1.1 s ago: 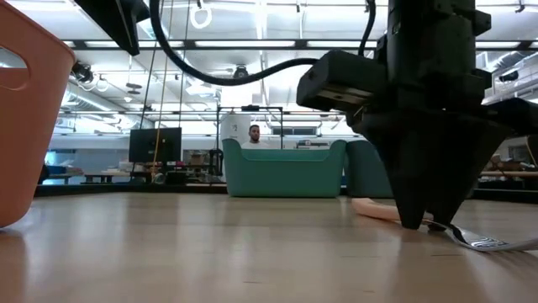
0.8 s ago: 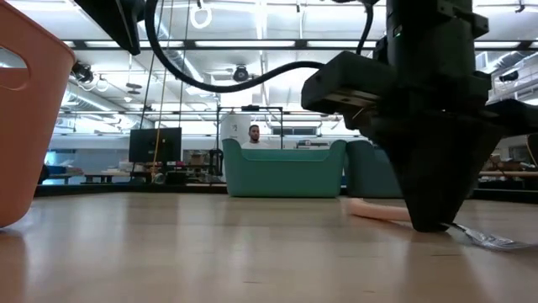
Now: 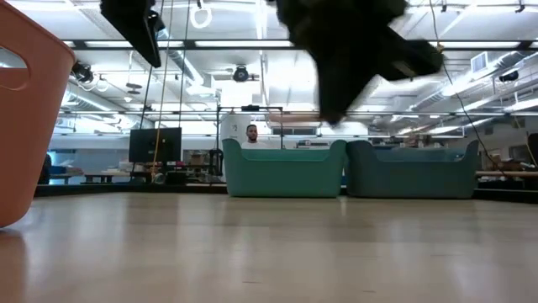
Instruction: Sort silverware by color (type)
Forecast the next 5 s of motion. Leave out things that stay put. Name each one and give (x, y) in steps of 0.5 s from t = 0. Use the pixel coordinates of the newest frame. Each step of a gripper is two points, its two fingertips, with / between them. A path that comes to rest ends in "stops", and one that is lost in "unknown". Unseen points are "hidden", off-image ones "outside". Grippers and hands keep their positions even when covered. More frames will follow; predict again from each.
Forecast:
fork with peach handle: (321, 120) (289, 91) (290, 132) hidden hidden hidden hidden hidden hidden hidden hidden
robot's left gripper: (157, 67)/(154, 64) (189, 68)/(189, 66) (196, 78)/(198, 76) (203, 72)/(207, 70) (169, 46)/(173, 42) (159, 50)/(161, 43) (157, 80)/(156, 73) (152, 104)/(148, 98) (148, 120)/(144, 114) (145, 129)/(143, 124) (142, 134)/(140, 128)
robot's right gripper: (333, 129)/(338, 131) (294, 87)/(296, 87) (299, 135)/(300, 135) (302, 139)/(303, 139) (303, 64)/(305, 68) (329, 37)/(331, 42) (351, 56)/(351, 64) (363, 73)/(361, 81) (373, 94)/(371, 102) (378, 105)/(377, 114) (379, 107)/(378, 115)

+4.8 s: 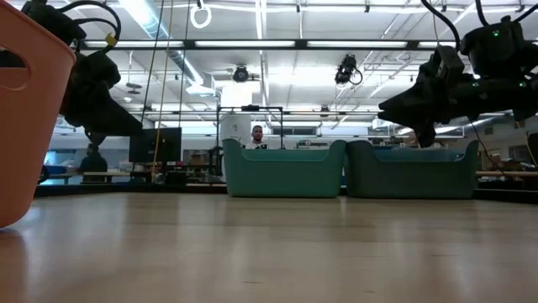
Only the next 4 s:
robot's left gripper: (142, 134)/(140, 128) (143, 132)/(141, 126) (144, 106)/(142, 99) (142, 84)/(139, 75) stops
robot's right gripper: (379, 107)/(378, 115) (385, 75)/(382, 84) (418, 13)/(412, 24) outside stops

